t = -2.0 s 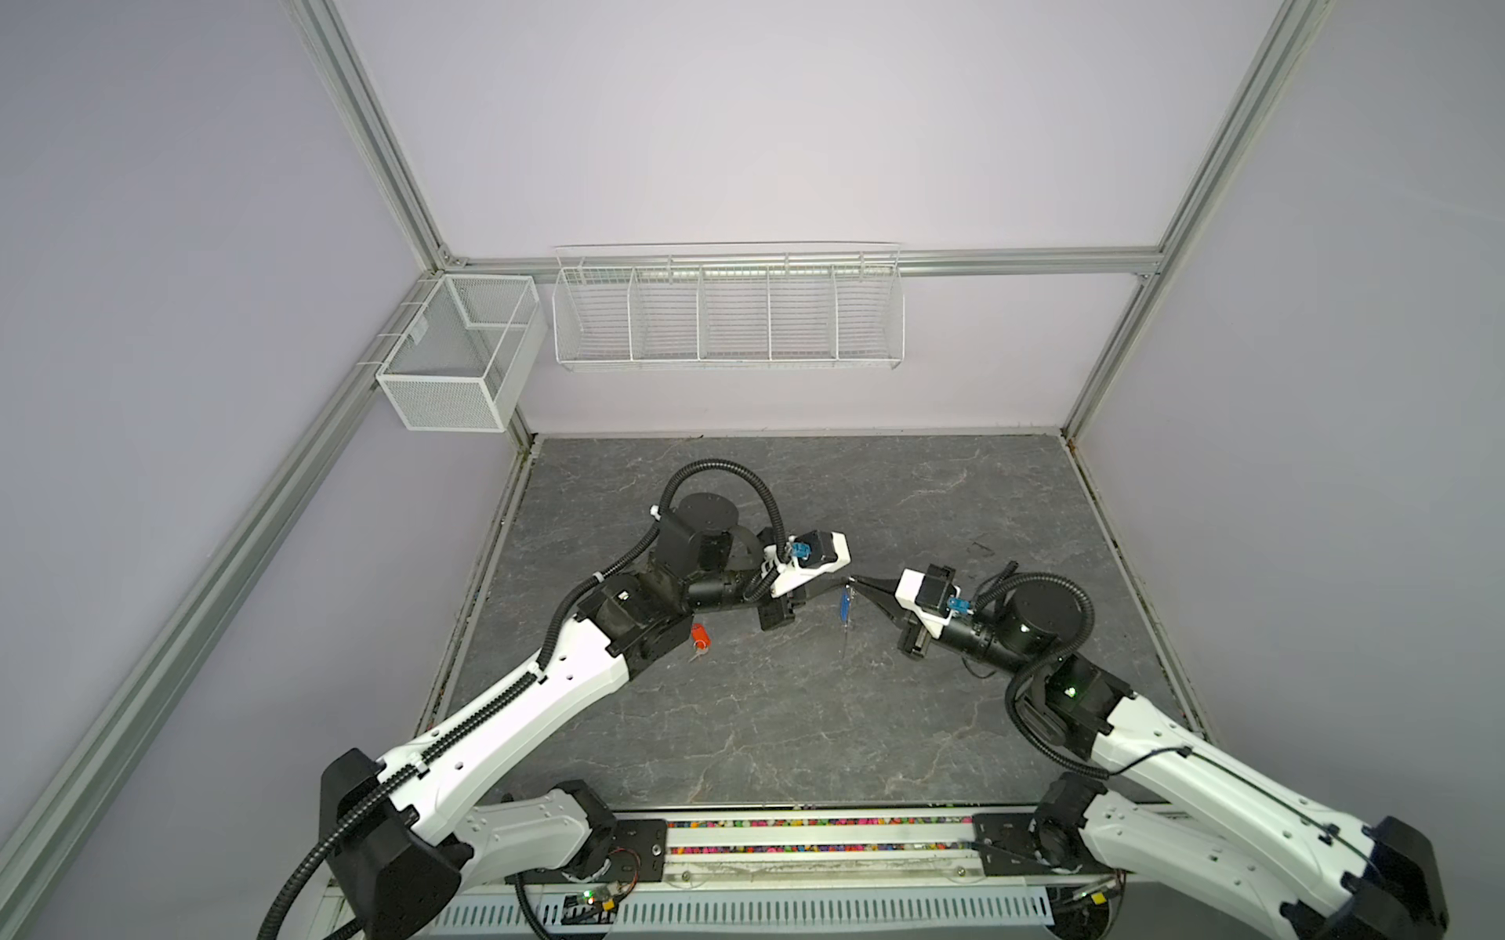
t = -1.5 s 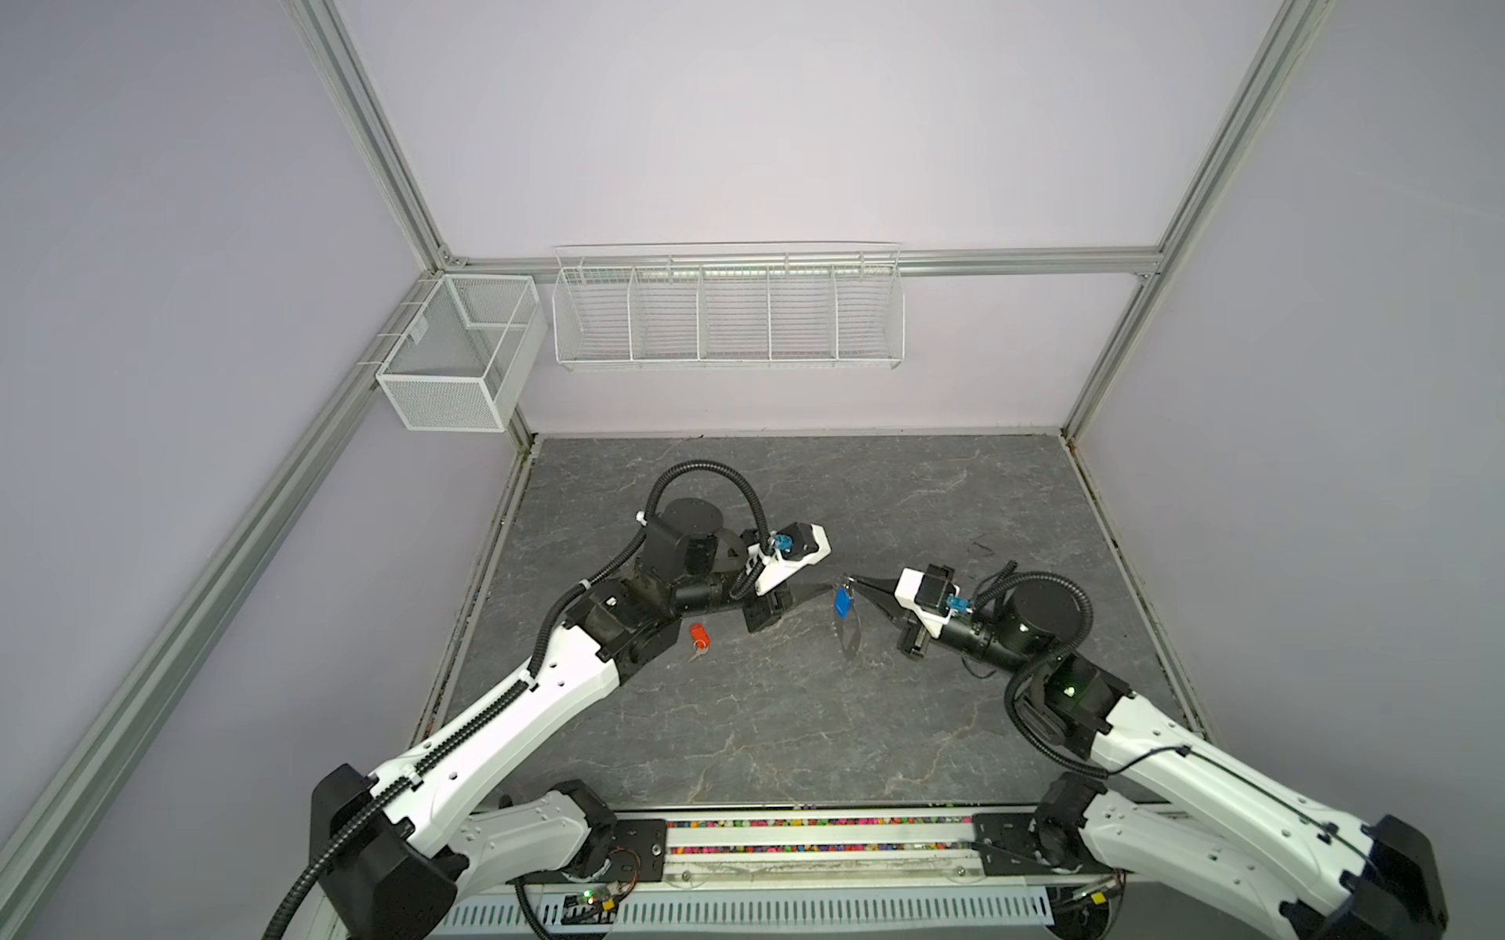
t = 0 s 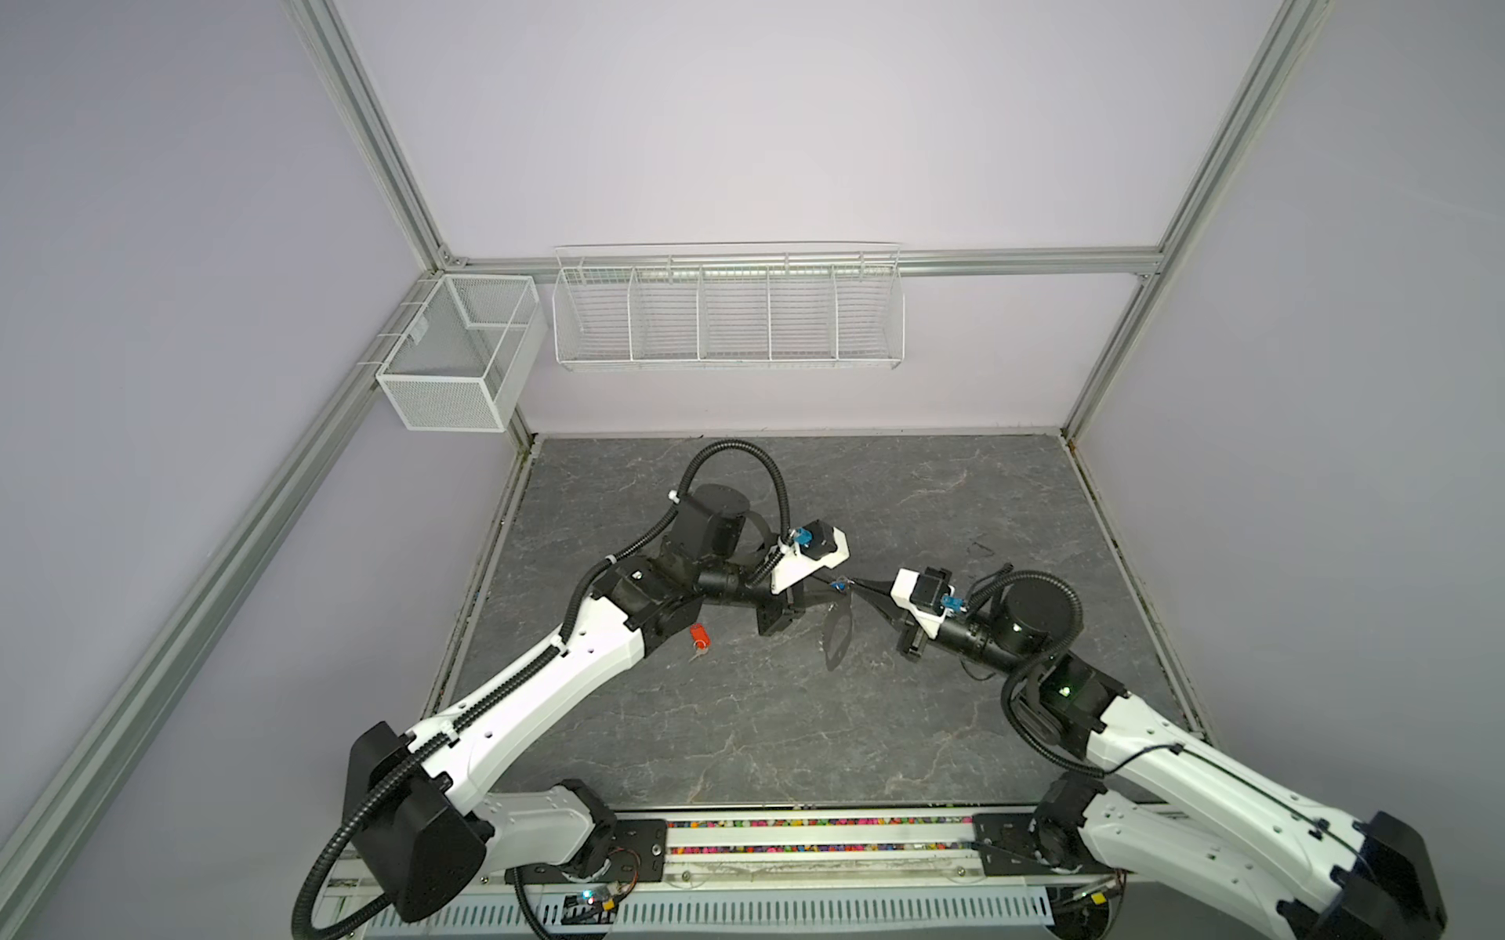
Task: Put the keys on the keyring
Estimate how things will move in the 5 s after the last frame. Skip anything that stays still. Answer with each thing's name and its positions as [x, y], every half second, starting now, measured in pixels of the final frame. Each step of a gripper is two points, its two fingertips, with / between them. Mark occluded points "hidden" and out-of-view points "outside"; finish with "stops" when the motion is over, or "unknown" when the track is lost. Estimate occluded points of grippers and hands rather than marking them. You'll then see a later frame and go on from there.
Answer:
key with blue tag: [839, 585] [837, 587] hidden hidden hidden [771, 651] stops
robot's left gripper: [841, 590]/[842, 591] [830, 593]/[830, 594] [892, 559]/[892, 560] [822, 625]/[822, 625] [774, 646]/[774, 647] [750, 636]/[759, 659] [757, 523]/[776, 544] [786, 529]/[800, 547] [791, 528]/[804, 545] [790, 535]/[802, 551] [788, 542]/[800, 558]
robot's right gripper: [853, 585]/[855, 582] [868, 578]/[887, 556] [991, 560]/[1031, 554] [984, 585]/[1022, 580] [945, 586]/[987, 575] [916, 567]/[960, 559] [881, 554]/[913, 551] [871, 574]/[890, 582] [871, 588]/[885, 597] stops

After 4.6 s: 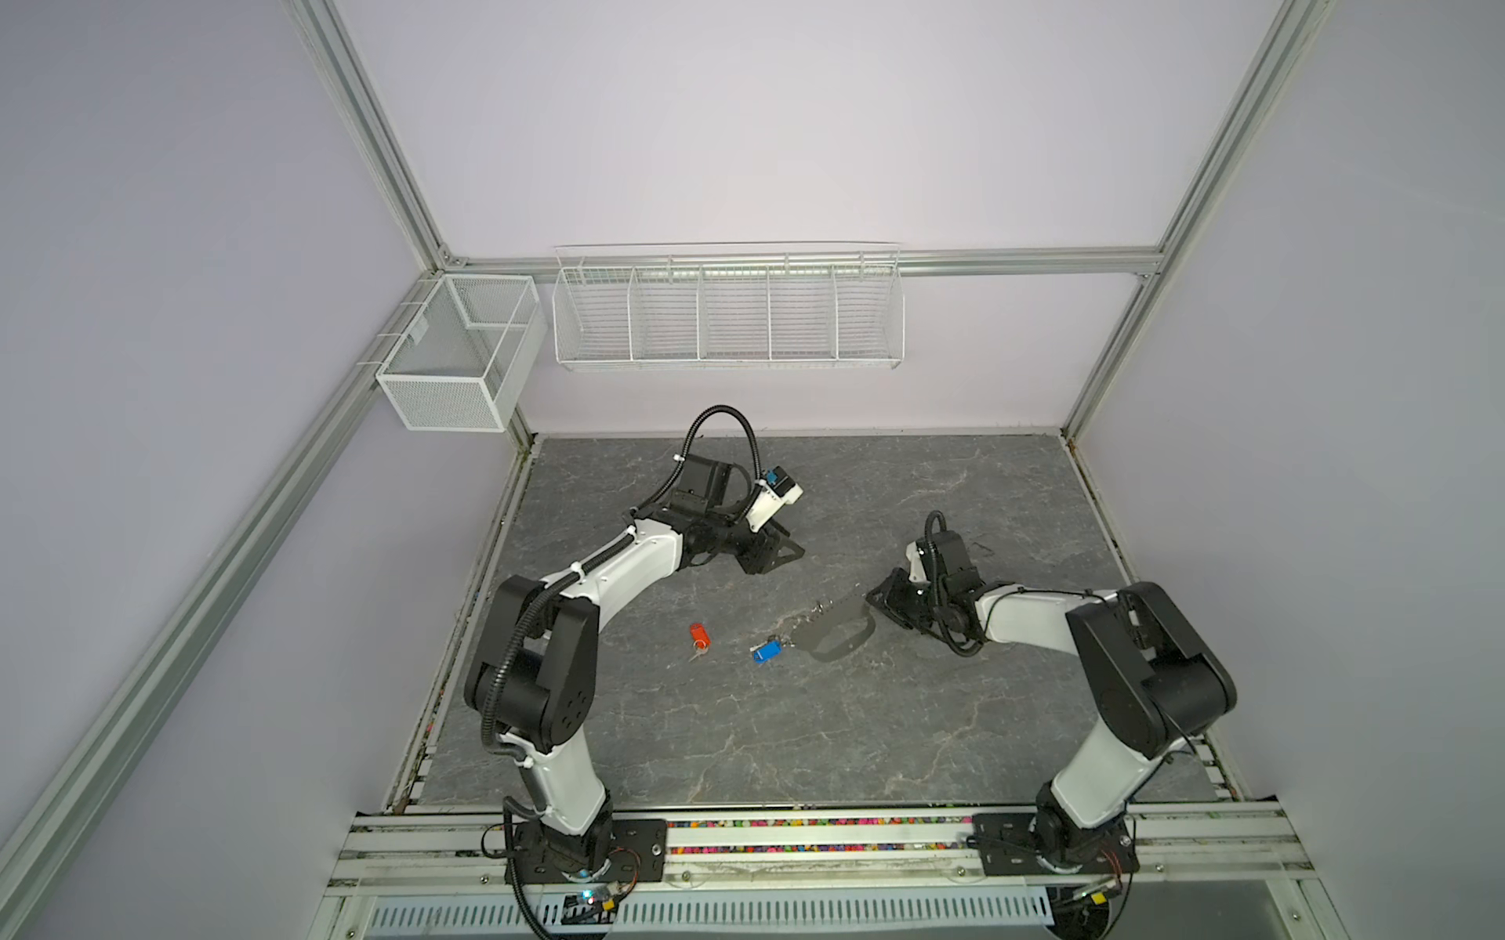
metal keyring plate: [832, 627] [835, 625] [839, 613] [838, 593] [840, 588] [836, 598] stops
key with blue tag: [767, 651] [767, 651] [771, 649] [804, 652] [818, 644] [825, 652] [837, 648] [841, 648] [826, 646] [813, 641] [811, 639]
robot's left gripper: [790, 537]/[802, 553] [788, 542]/[800, 558] [783, 536]/[796, 553] [771, 511]/[785, 533] [797, 529]/[804, 552] [821, 559]/[824, 578] [827, 564]/[830, 580] [831, 563]/[832, 573] [832, 567]/[833, 569] stops
robot's right gripper: [868, 592]/[876, 598] [871, 592]/[873, 594] [871, 572]/[873, 571] [852, 549]/[852, 548] [854, 564]/[855, 562] [850, 573]/[851, 571] [849, 570]/[849, 568] [844, 573]/[844, 571] [842, 569]/[843, 567] [848, 577]/[855, 553] [852, 585]/[859, 562]

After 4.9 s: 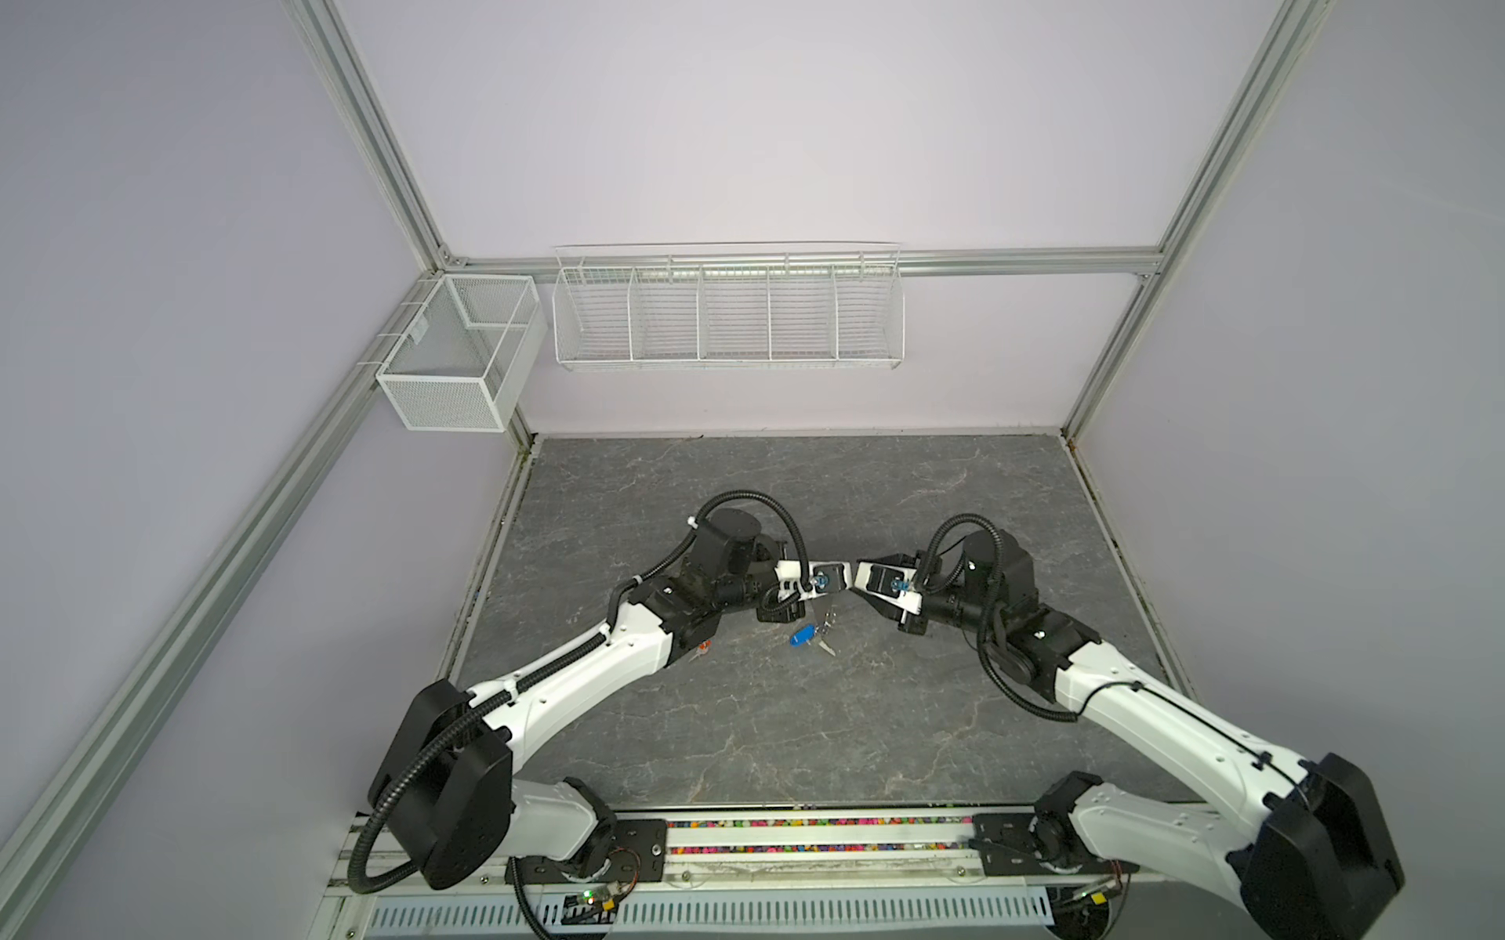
robot's right gripper: [853, 585]/[860, 561] [842, 584]/[848, 566] [837, 579]/[840, 566] [836, 577]/[837, 575] [833, 581]/[834, 579] [831, 575]/[832, 573] [822, 568]/[822, 566] [821, 570]/[821, 568] [821, 578]/[821, 576] [833, 588]/[838, 566] [824, 586]/[828, 566]

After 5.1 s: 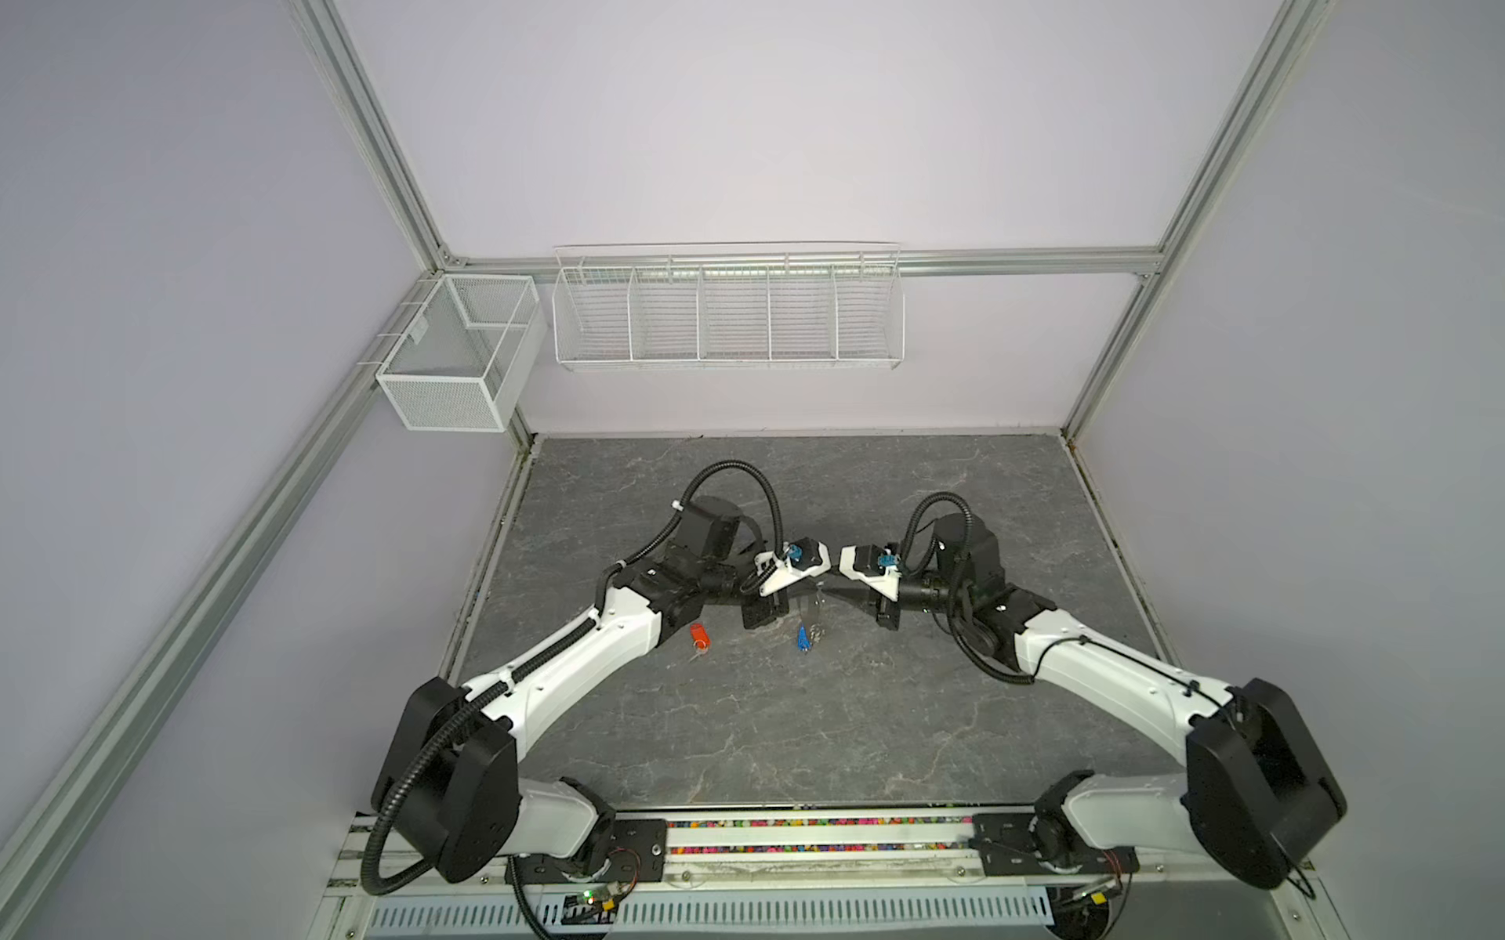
metal keyring plate: [814, 604] [816, 606] [816, 606] [814, 607] [812, 608] [813, 610] [815, 611] [807, 603] [777, 585] [735, 564] [693, 542]
key with blue tag: [804, 637] [804, 639] [804, 639] [804, 638] [804, 637] [806, 638] [805, 639] [805, 637] [786, 625] [743, 606] [700, 586]
robot's left gripper: [813, 587]/[813, 588] [815, 592]/[816, 593] [813, 592]/[813, 593] [811, 590]/[811, 591] [789, 570]/[796, 586] [805, 577]/[811, 592] [810, 583]/[813, 593] [813, 590]/[813, 591] [735, 521]/[736, 522] [653, 492]/[654, 493] [649, 492]/[650, 493]
robot's right gripper: [824, 587]/[827, 569] [825, 589]/[827, 576] [823, 589]/[824, 584] [821, 588]/[821, 586] [819, 586]/[820, 584] [817, 588]/[818, 586] [819, 587]/[819, 585] [818, 592]/[821, 579] [810, 590]/[816, 561] [715, 631]/[717, 612] [698, 643]/[702, 625]

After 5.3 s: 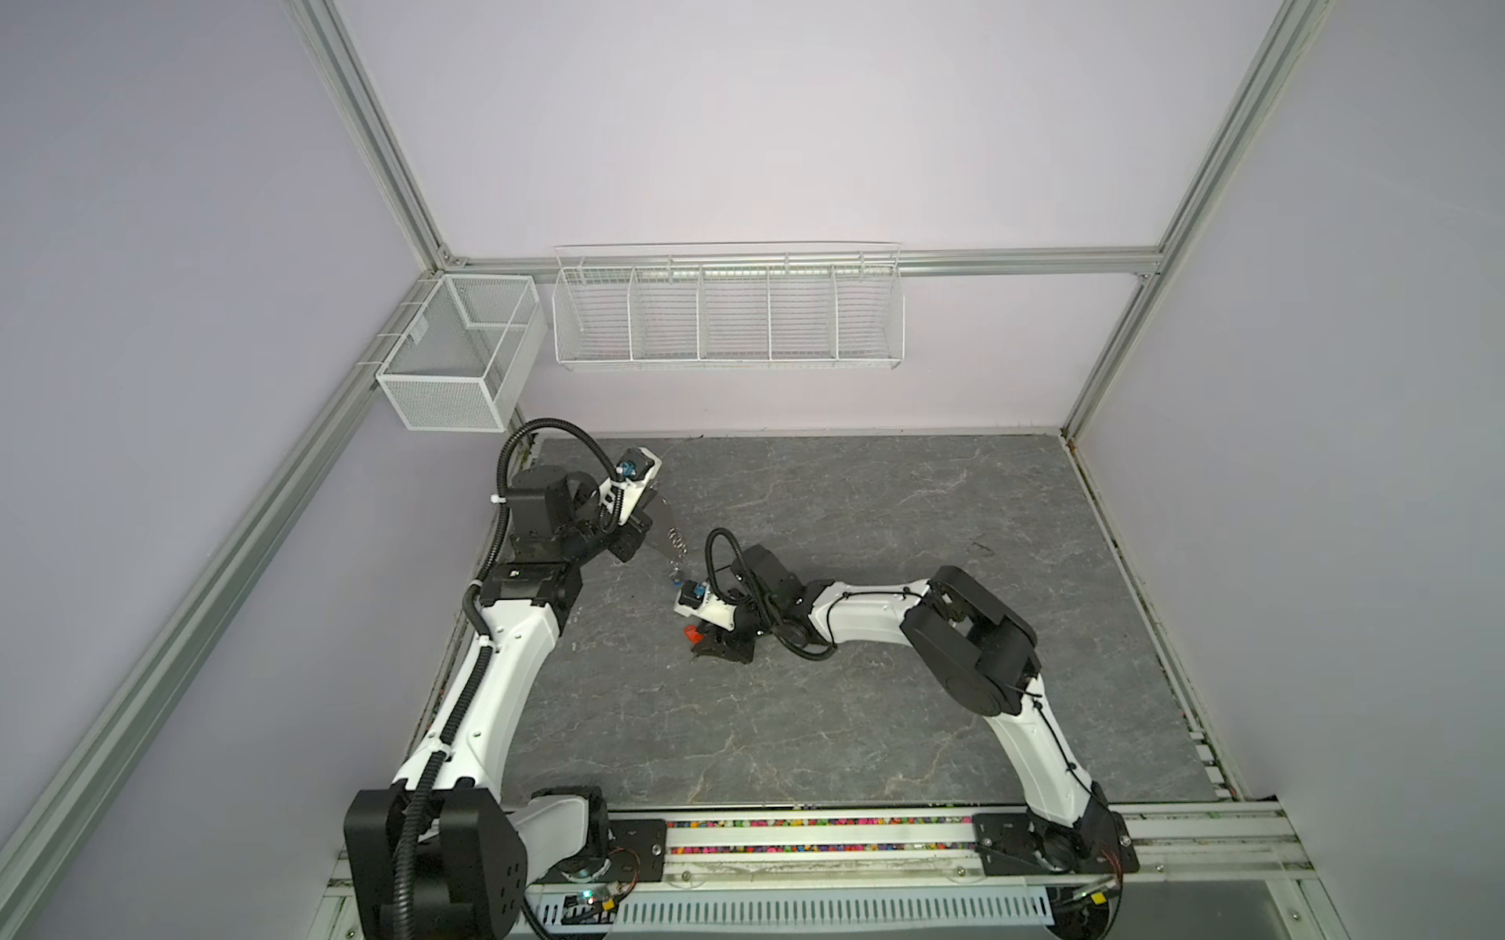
metal keyring plate: [670, 531] [674, 531] [677, 531] [674, 531] [678, 530] [678, 532] [678, 534] [695, 544] [751, 586] [784, 615] [793, 632]
key with blue tag: [677, 576] [684, 578] [688, 580] [683, 576] [693, 577] [685, 580] [679, 571] [697, 582] [751, 636] [779, 661] [780, 666]
key with red tag: [694, 637] [697, 642] [701, 646] [703, 646] [702, 645] [701, 644] [708, 644] [722, 644] hidden [830, 595] [830, 605]
robot's left gripper: [650, 492]/[651, 493] [652, 494]/[653, 495] [654, 495]/[655, 495] [657, 496]/[657, 497] [657, 495]/[658, 496] [660, 497]/[660, 497] [660, 497]/[660, 497] [682, 506]/[683, 507] [743, 548]/[743, 549] [777, 580]/[777, 581] [794, 603]/[794, 604]
robot's right gripper: [694, 644]/[698, 625] [694, 645]/[697, 631] [708, 652]/[711, 631] [715, 651]/[719, 634] [713, 649]/[715, 633] [708, 647]/[709, 635] [707, 642]/[707, 641] [734, 622]/[735, 620] [803, 568]/[804, 567] [825, 574]/[825, 572] [830, 592]/[831, 590]

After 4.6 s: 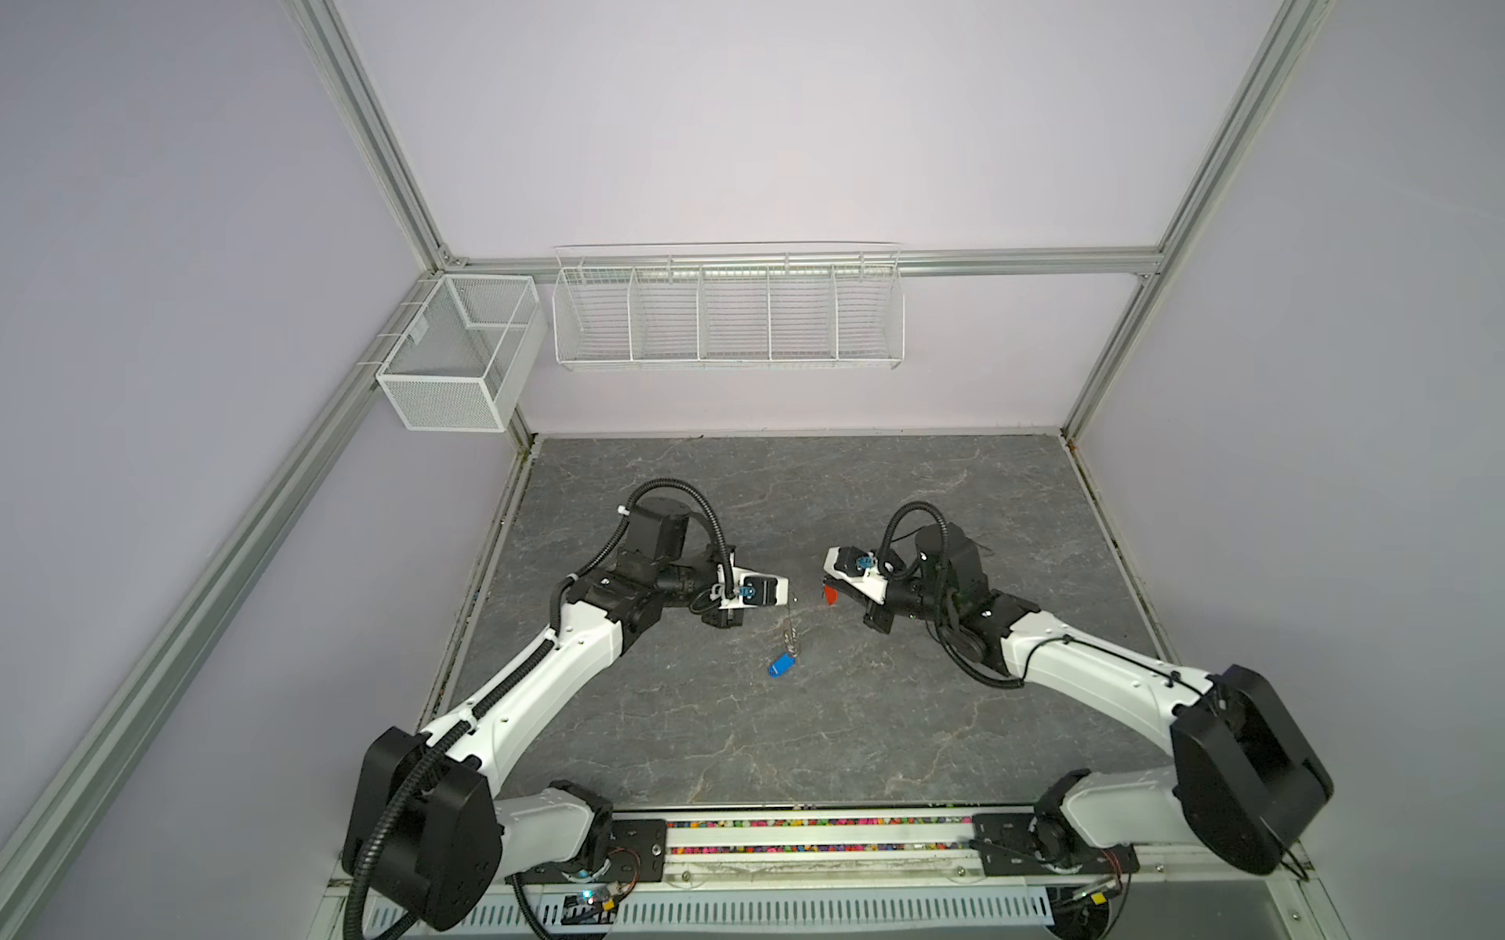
metal keyring plate: [790, 620] [793, 636] [797, 643] [801, 646] [803, 645] [805, 643] [809, 637] [815, 617] [819, 599] stops
key with blue tag: [783, 665] [780, 667] [781, 667] [785, 667] [785, 669] [785, 670] [790, 667] [801, 651] [811, 636] stops
key with red tag: [830, 595] [830, 608] [828, 617] [824, 624] [823, 625] [824, 625] [825, 619] [826, 600] [827, 585] stops
robot's left gripper: [782, 585]/[782, 586] [795, 606]/[795, 607] [806, 612]/[805, 613] [809, 617]/[808, 618] [810, 617]/[810, 618] [809, 614]/[809, 615] [811, 605]/[811, 606] [815, 585]/[815, 585] [818, 563]/[818, 564] stops
robot's right gripper: [827, 577]/[827, 576] [830, 597]/[830, 595] [825, 608]/[825, 606] [822, 613]/[822, 611] [821, 619]/[821, 618] [823, 615]/[823, 613] [825, 608]/[825, 606] [840, 595]/[841, 583] [840, 562]/[845, 542] [829, 565]/[833, 547] [829, 562]/[830, 559]

